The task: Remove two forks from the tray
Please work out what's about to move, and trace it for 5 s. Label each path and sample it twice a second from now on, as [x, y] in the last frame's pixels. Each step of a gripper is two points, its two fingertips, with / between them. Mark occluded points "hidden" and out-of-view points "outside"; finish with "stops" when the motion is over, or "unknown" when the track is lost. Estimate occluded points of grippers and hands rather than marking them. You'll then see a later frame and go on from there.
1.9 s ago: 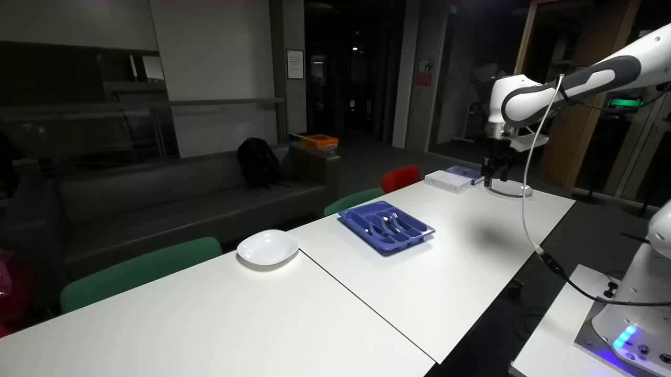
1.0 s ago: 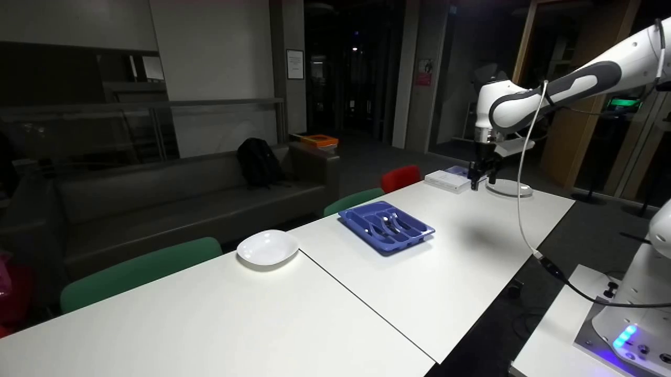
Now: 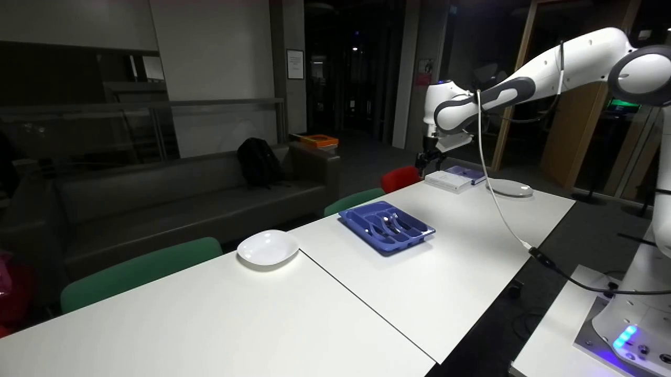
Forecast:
gripper: [438, 170]/[422, 177] [435, 170]/[419, 177] [426, 176]/[410, 185] [411, 189]/[397, 201] [405, 196]/[393, 208] [412, 203]/[399, 216] [413, 212]/[398, 223] [411, 212]/[396, 222] [417, 212]/[402, 223] stops

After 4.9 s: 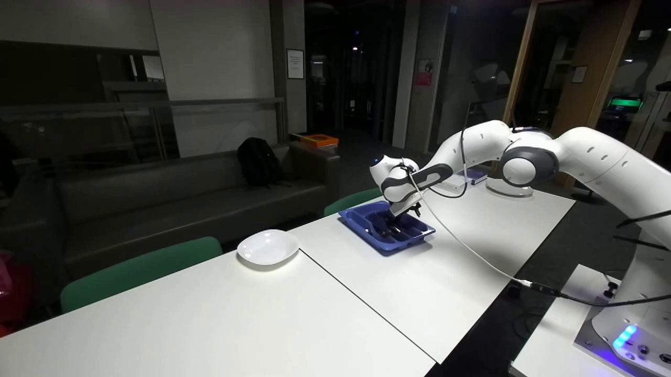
black-handled fork: [407, 224] [407, 224] [407, 224] [407, 224] [407, 224] [407, 224] [407, 224] [408, 216] [413, 190] [419, 198] [431, 215]
gripper: [419, 216]/[403, 227] [414, 213]/[399, 223] [410, 218]/[403, 223] [409, 223]/[407, 225] [411, 221]/[405, 226] [409, 223]/[406, 226] [406, 223]/[405, 225] [409, 214]/[407, 215] [414, 187]/[412, 188] [420, 196]/[418, 198] [430, 215]/[429, 216]

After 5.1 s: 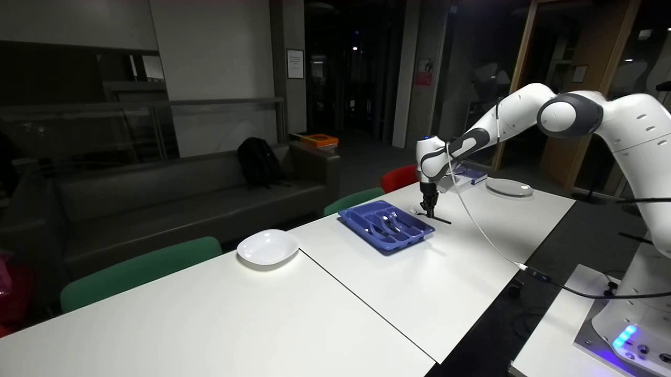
black-handled fork: [433, 218] [447, 224] [454, 228] [460, 233] stops
gripper: [432, 216]/[431, 217] [448, 223]/[446, 224] [454, 227]/[452, 228] [460, 231]/[458, 232] [461, 232]/[459, 233] [459, 234]/[458, 234] [459, 237]/[458, 238] [460, 231]/[452, 235] [452, 208]/[439, 215] [440, 187]/[422, 195] [425, 193]/[409, 204]

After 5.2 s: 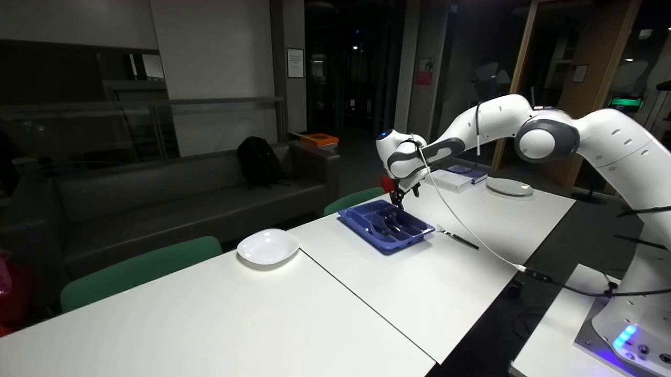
gripper: [417, 197]/[403, 209] [405, 201]/[394, 213] [405, 204]/[394, 215] [412, 208]/[397, 218] [414, 208]/[399, 218] [414, 209]/[399, 220] [414, 214]/[400, 224] [413, 219]/[402, 226] stops

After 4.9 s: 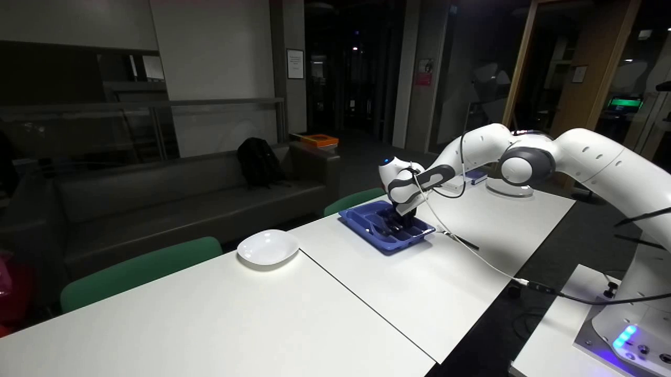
silver fork: [404, 226] [404, 226] [404, 223] [407, 213] [411, 204] [425, 206] [446, 216] [455, 225] [464, 230] stops
gripper: [412, 224]/[407, 227] [410, 225]/[407, 227] [408, 225]/[407, 226] [408, 222]/[406, 223] [410, 205]/[409, 206] [431, 204]/[429, 205] [450, 218]/[448, 219] [457, 227]/[456, 228] [468, 231]/[467, 232] stops

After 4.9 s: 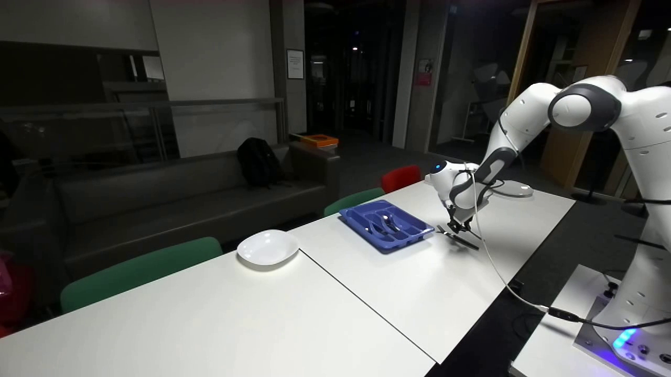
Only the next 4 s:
gripper: [468, 230]/[467, 232] [468, 232]/[467, 233] [468, 234]/[467, 235] [469, 237]/[465, 240] [473, 230]/[460, 240] [477, 216]/[460, 226] [487, 202]/[466, 209] [481, 190]/[457, 192] [473, 188]/[450, 192]

